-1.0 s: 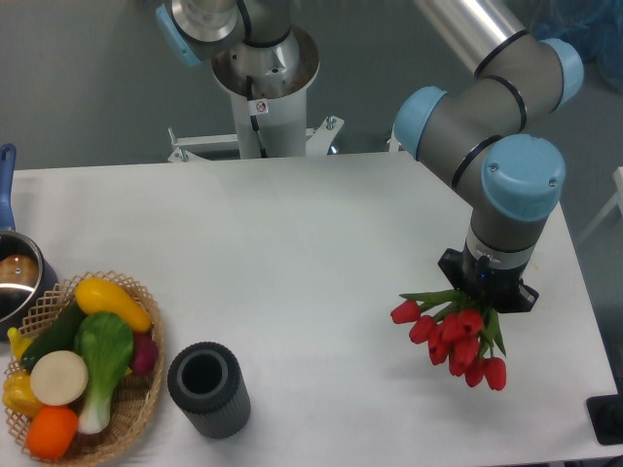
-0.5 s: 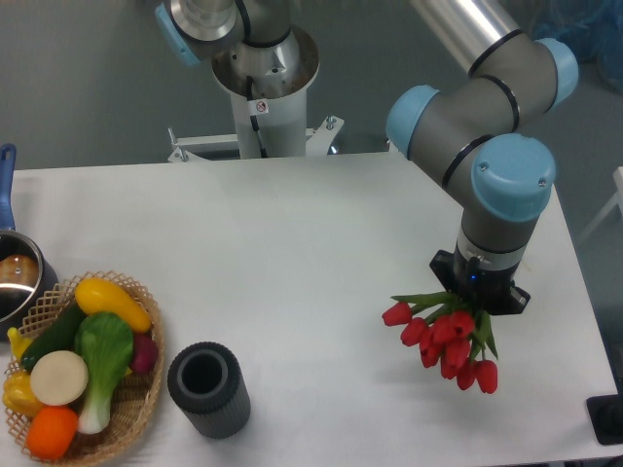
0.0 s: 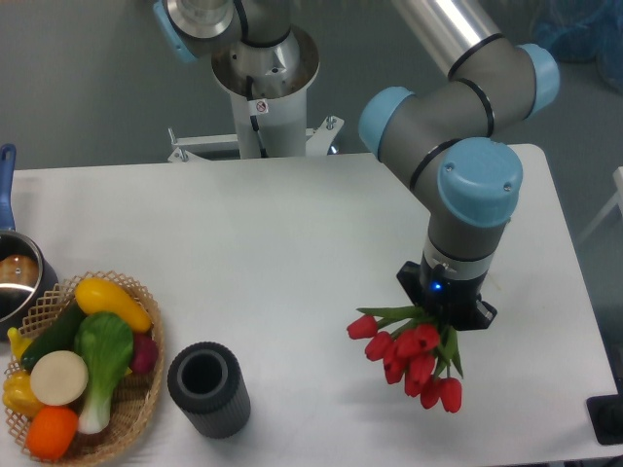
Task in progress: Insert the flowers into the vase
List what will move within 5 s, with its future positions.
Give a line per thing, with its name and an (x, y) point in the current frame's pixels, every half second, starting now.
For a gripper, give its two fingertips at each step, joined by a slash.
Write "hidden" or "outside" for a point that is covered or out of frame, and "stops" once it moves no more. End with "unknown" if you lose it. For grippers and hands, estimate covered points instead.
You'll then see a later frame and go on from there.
red tulip bouquet: (415, 348) (375, 336) (332, 343) (297, 336) (266, 297) (241, 273) (198, 292) (167, 311) (138, 329) (139, 344) (142, 351)
gripper: (437, 329)/(430, 325) (403, 312)/(397, 308) (359, 317)/(354, 314) (332, 337)/(327, 334) (302, 293)/(297, 289) (279, 272)/(274, 268) (242, 292)/(236, 285) (191, 326)/(185, 317) (167, 338)/(162, 329) (172, 351)/(166, 341) (170, 360)/(164, 350)

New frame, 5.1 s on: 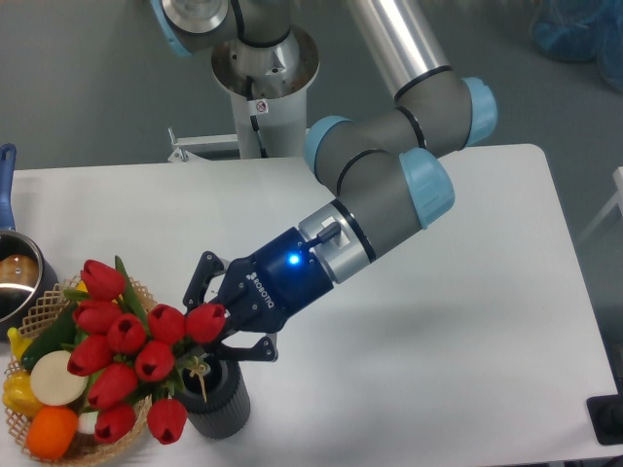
red tulip bouquet: (142, 351) (146, 356) (151, 361) (155, 372) (157, 378) (159, 374) (173, 359) (187, 348) stops
gripper: (171, 360)/(165, 350) (168, 359)/(162, 348) (173, 366)/(167, 355) (177, 376)/(171, 365) (179, 384)/(173, 373) (182, 391)/(169, 366) (202, 389)/(178, 347) (244, 376)/(206, 321) (266, 368)/(225, 315) (352, 346)/(301, 302) (448, 323)/(389, 289)

